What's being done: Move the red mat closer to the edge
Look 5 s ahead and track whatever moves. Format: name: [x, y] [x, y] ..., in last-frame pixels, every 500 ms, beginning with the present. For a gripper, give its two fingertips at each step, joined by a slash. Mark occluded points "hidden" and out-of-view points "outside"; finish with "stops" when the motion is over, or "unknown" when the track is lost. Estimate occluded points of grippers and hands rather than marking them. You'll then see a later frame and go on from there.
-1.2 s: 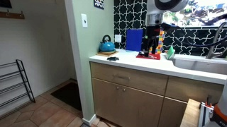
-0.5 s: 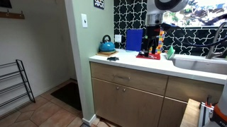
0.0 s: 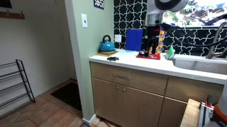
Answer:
gripper: [153, 54]/[147, 57] [153, 51]/[145, 53] [149, 48]/[140, 49] [147, 49]/[138, 49] [148, 50]/[139, 50] [148, 50]/[139, 51] [145, 52]/[141, 52] [143, 53]/[143, 53] [142, 55]/[142, 55] [142, 56]/[141, 56] [141, 57]/[141, 57]

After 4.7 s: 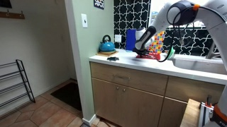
red mat: [148, 56] [148, 56] [148, 57] [146, 58] [144, 59] [142, 60] stops
metal utensils: [146, 55] [146, 55] [146, 55] [144, 57] [142, 58] [140, 59] stops
gripper: [141, 57]/[141, 57] [142, 58]/[142, 58] [141, 59]/[141, 59] [138, 60]/[138, 60] [135, 61]/[135, 61] [132, 62]/[132, 62] [130, 62]/[130, 62] [130, 61]/[130, 61] [135, 54]/[133, 53] [148, 45]/[140, 46] [158, 39]/[148, 40]

